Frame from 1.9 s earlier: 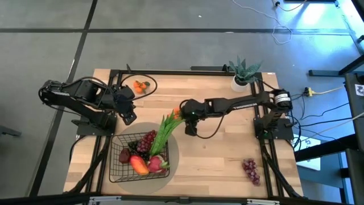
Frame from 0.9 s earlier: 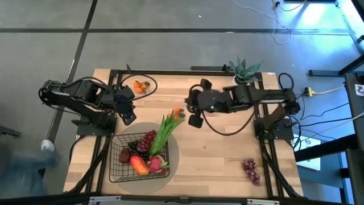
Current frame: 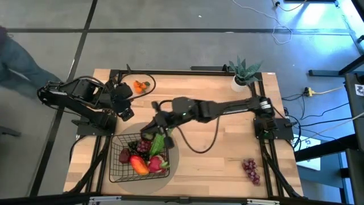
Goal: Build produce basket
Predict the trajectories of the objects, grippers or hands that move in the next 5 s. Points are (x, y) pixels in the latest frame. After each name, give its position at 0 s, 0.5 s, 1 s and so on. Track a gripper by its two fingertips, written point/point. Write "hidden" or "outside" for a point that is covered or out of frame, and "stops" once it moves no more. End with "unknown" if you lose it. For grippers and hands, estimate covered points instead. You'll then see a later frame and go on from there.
dark mangosteen with green cap: (148, 135) (146, 149) (146, 153) stops
robot's left gripper: (133, 96)/(134, 100) (126, 92)/(128, 96) (125, 92)/(126, 95) (125, 92)/(126, 95) (124, 92)/(126, 96) (124, 92)/(126, 96) (124, 92)/(127, 95) stops
robot's right gripper: (141, 132)/(141, 132) (138, 148)/(138, 148) (139, 155)/(139, 155) (140, 156)/(139, 154) (139, 151)/(137, 148) (142, 128)/(141, 124) (173, 104)/(173, 100) (191, 111)/(189, 108) (183, 116)/(181, 113) (178, 117)/(177, 115) (178, 117)/(176, 115)

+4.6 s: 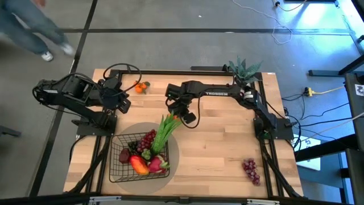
tangerine cluster with leaves: (178, 114) hidden hidden hidden hidden hidden (146, 121) (145, 134) (149, 152) (150, 154) (146, 145)
robot's left gripper: (127, 92)/(129, 95) (127, 92)/(129, 95) (127, 92)/(129, 95) (127, 92)/(129, 95) (126, 93)/(129, 96) (125, 93)/(127, 96) (122, 93)/(125, 96) (122, 91)/(125, 94) (122, 91)/(125, 94) (122, 96)/(125, 99) (126, 119)/(127, 122)
robot's right gripper: (178, 117)/(176, 115) (178, 117)/(176, 114) (176, 117)/(176, 117) (180, 113)/(180, 113) (185, 92)/(185, 92) (179, 79)/(179, 79) (154, 106)/(154, 106) (146, 129)/(146, 129) (152, 145)/(152, 145) (152, 153)/(152, 153) (148, 139)/(148, 139)

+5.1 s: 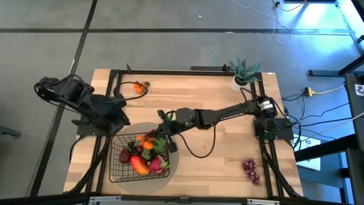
tangerine cluster with leaves: (145, 143) (145, 141) (145, 139) (145, 138) (142, 143) (130, 157) (130, 161) (130, 162) (129, 166) (127, 170) (127, 170)
robot's left gripper: (129, 120)/(130, 123) (141, 128)/(142, 132) (146, 130)/(146, 134) (147, 131)/(147, 131) (141, 138)/(141, 138) (124, 152)/(124, 152) (127, 161)/(127, 161) (125, 161)/(125, 162) (124, 161)/(125, 164) (124, 151)/(126, 154) (126, 118)/(129, 120)
robot's right gripper: (148, 137)/(148, 137) (147, 131)/(147, 131) (147, 131)/(147, 131) (147, 131)/(147, 131) (148, 134)/(147, 132) (150, 134)/(149, 128) (152, 131)/(150, 126) (152, 131)/(151, 125) (152, 128)/(150, 123) (155, 119)/(153, 114) (174, 99)/(174, 94)

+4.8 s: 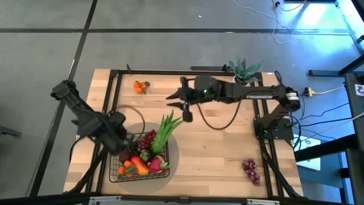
tangerine cluster with leaves: (141, 87) (141, 87) (141, 87) (141, 87) (141, 87) (141, 87) (140, 90) (139, 103) (137, 122) (130, 143) (123, 152)
robot's left gripper: (121, 130)/(124, 132) (132, 101)/(135, 102) (139, 85)/(142, 86) (144, 82)/(146, 84) (142, 81)/(144, 83) (143, 82)/(145, 83) (143, 83)/(143, 83) (140, 93)/(140, 93) (136, 114)/(136, 114) (130, 133)/(130, 133) (122, 145)/(122, 145)
robot's right gripper: (166, 105)/(166, 100) (181, 96)/(181, 92) (182, 95)/(182, 91) (182, 93)/(183, 89) (182, 91)/(183, 87) (182, 91)/(183, 87) (182, 91)/(183, 87) (182, 92)/(183, 88) (183, 96)/(183, 92) (186, 105)/(184, 101) (185, 105)/(184, 102)

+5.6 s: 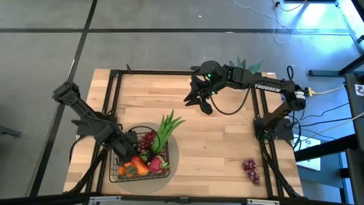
purple grape bunch: (251, 171) (251, 171) (251, 171) (251, 171) (251, 171) (251, 171) (252, 172) (248, 170) (240, 167) hidden (172, 135)
robot's left gripper: (126, 147)/(126, 149) (125, 144)/(126, 147) (129, 131)/(130, 134) (140, 134)/(140, 138) (141, 134)/(140, 138) (142, 136)/(142, 139) (144, 132)/(144, 136) (145, 131)/(145, 134) (145, 131)/(144, 135) (143, 132)/(143, 136) (144, 127)/(144, 131)
robot's right gripper: (186, 106)/(184, 102) (201, 120)/(200, 116) (224, 141)/(225, 138) (239, 152)/(243, 151) (244, 166)/(248, 164) (246, 168)/(249, 165) (245, 167)/(248, 165) (246, 167)/(246, 167) (223, 164)/(223, 164) (203, 142)/(203, 142) (173, 128)/(173, 128)

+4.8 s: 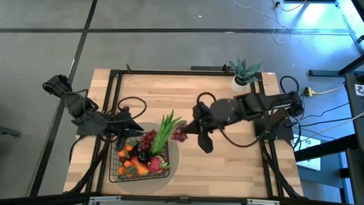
purple grape bunch: (180, 132) (161, 140) (147, 147) (147, 145) (148, 144) (148, 143) stops
robot's left gripper: (144, 131)/(144, 134) (143, 122)/(143, 125) (139, 117)/(139, 121) (139, 117)/(139, 121) (139, 117)/(138, 121) (139, 117)/(138, 121) (139, 117)/(138, 121) (138, 117)/(138, 121) (137, 118)/(137, 122) (132, 116)/(132, 116) (126, 116)/(126, 116)
robot's right gripper: (183, 132)/(183, 132) (156, 129)/(156, 129) (146, 142)/(146, 142) (149, 142)/(149, 142) (148, 140)/(148, 140) (151, 136)/(151, 136) (154, 132)/(154, 131) (153, 131)/(153, 127) (154, 112)/(154, 112) (184, 105)/(184, 105) (204, 112)/(204, 112)

